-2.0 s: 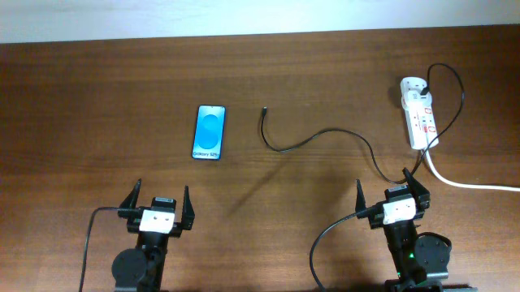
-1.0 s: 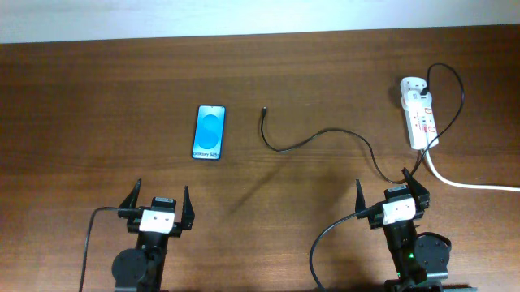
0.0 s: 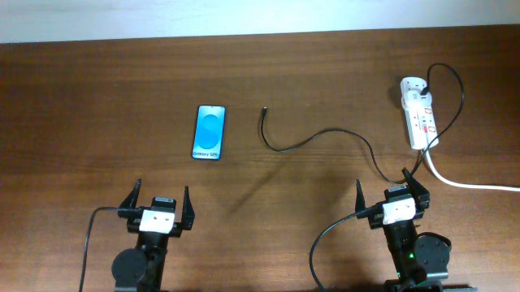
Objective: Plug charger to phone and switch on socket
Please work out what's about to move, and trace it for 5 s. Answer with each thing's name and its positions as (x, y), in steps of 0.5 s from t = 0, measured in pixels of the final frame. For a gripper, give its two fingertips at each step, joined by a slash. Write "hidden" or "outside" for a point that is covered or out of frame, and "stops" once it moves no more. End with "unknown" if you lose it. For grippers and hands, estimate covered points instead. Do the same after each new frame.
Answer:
robot's left gripper: (140, 183)/(185, 188) (140, 183)/(185, 188) (140, 183)/(184, 188) (137, 183)/(181, 187) (127, 168)/(175, 172) (137, 110)/(183, 120) (156, 73)/(197, 81) (167, 81)/(206, 84) (170, 85)/(207, 85) (163, 92)/(201, 87) (183, 121)/(220, 120)

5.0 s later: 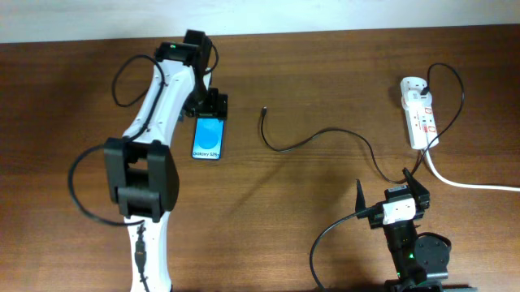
blue-screen smartphone: (209, 132) (209, 132) (209, 132) (209, 132) (210, 132) (210, 131) (214, 130) (222, 128) (233, 122) (241, 101) (241, 90)
robot's left gripper: (183, 121)/(220, 120) (193, 131)/(228, 133) (195, 129)/(229, 129) (194, 131)/(228, 131) (197, 130)/(231, 130) (200, 129)/(227, 129) (202, 129)/(228, 126) (213, 130)/(235, 117) (230, 127)/(245, 107) (235, 107)/(249, 86) (234, 92)/(248, 69)
robot's right gripper: (359, 180)/(403, 169) (359, 180)/(403, 169) (359, 180)/(403, 169) (359, 180)/(403, 169) (359, 180)/(403, 169) (359, 180)/(403, 169) (359, 180)/(403, 169) (359, 180)/(403, 169) (358, 180)/(401, 168) (351, 177)/(391, 164) (346, 135)/(385, 126)

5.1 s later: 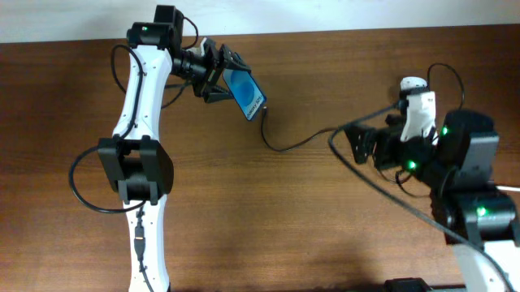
blue-screen smartphone: (241, 88) (241, 90) (250, 97) (260, 105) (266, 109) (270, 110) (302, 89) (341, 63) (313, 61) (309, 59) (303, 55)
robot's left gripper: (235, 93)/(249, 69) (239, 107)/(249, 77) (247, 99)/(253, 67) (259, 118)/(272, 90) (262, 122)/(274, 95) (264, 123)/(278, 96) (267, 118)/(278, 93) (291, 66)/(302, 44) (296, 57)/(304, 34) (297, 52)/(304, 35) (301, 48)/(304, 40)
robot's right gripper: (347, 125)/(386, 117) (334, 131)/(368, 129) (328, 121)/(360, 122) (281, 110)/(303, 115) (273, 111)/(288, 116) (277, 114)/(282, 116) (289, 112)/(290, 112) (344, 64)/(344, 65) (308, 61)/(308, 62) (309, 60)/(309, 61) (301, 58)/(301, 58)

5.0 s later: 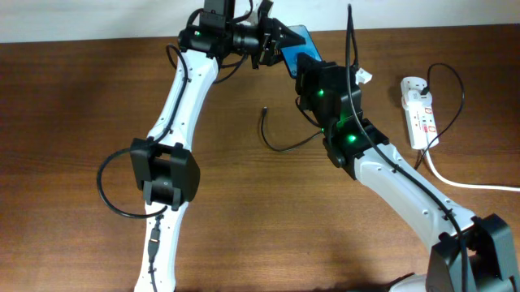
blue-screen smartphone: (303, 55) (300, 54) (279, 48) (233, 48) (207, 47) (207, 48) (206, 48) (206, 48) (206, 48) (210, 48) (220, 49)
robot's left gripper: (301, 48)/(304, 40) (301, 44)/(301, 43) (283, 38)/(283, 38) (216, 39)/(216, 38) (210, 39)/(210, 39) (209, 40)/(209, 40) (209, 40)/(209, 40) (209, 40)/(209, 40) (209, 40)/(209, 40) (212, 39)/(212, 39) (225, 41)/(225, 41)
robot's right gripper: (301, 58)/(301, 58) (301, 55)/(299, 61) (304, 40)/(311, 70) (309, 83)/(333, 102) (265, 89)/(300, 94) (267, 109)/(277, 111) (260, 111)/(267, 113) (254, 115)/(262, 117) (258, 118)/(258, 118) (300, 82)/(300, 82) (283, 98)/(283, 98)

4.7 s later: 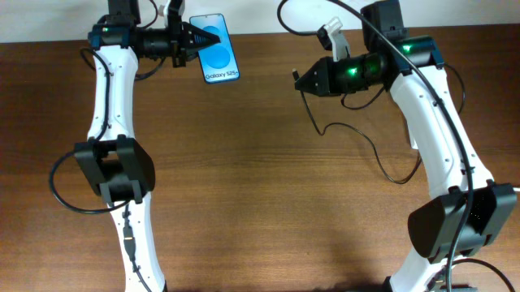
blue-screen smartphone: (214, 48) (223, 50) (227, 47) (225, 46) stops
black charger cable: (375, 141) (352, 143) (342, 144) (340, 143) stops
robot's left gripper: (218, 40)/(218, 40) (227, 42)/(227, 41) (231, 38)/(231, 38) stops
robot's right gripper: (298, 86)/(298, 86) (257, 98)/(257, 98) (235, 103)/(235, 104) (233, 97)/(233, 97) (231, 96)/(231, 96) (234, 93)/(235, 93) (236, 92)/(236, 92) (239, 90)/(239, 90) (236, 90)/(236, 90) stops

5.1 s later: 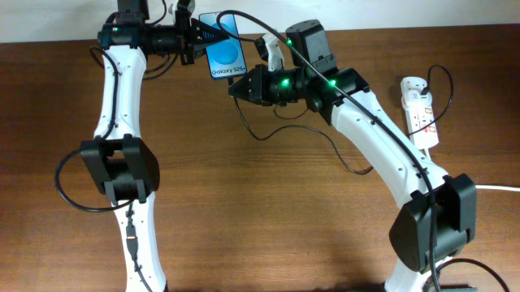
blue-screen smartphone: (223, 45) (223, 45) (240, 52) (240, 104) (242, 127) (238, 132) stops
black charger cable: (339, 141) (340, 140) (342, 144) (341, 157) stops
robot's left gripper: (228, 37)/(228, 37) (229, 37)/(229, 37) (248, 43)/(248, 42) (245, 101)/(245, 101) (246, 124)/(247, 123) (238, 129)/(248, 125) (213, 131)/(232, 127) (187, 90)/(211, 88) (168, 56)/(207, 53) stops
robot's right gripper: (232, 89)/(233, 89) (233, 87)/(235, 88) (267, 73)/(277, 78) (322, 81)/(333, 89) (320, 100)/(337, 105) (322, 102)/(339, 107) (323, 103)/(341, 108) (358, 94)/(376, 101) (447, 99)/(464, 114) (447, 99)/(465, 114) (471, 99)/(491, 117)

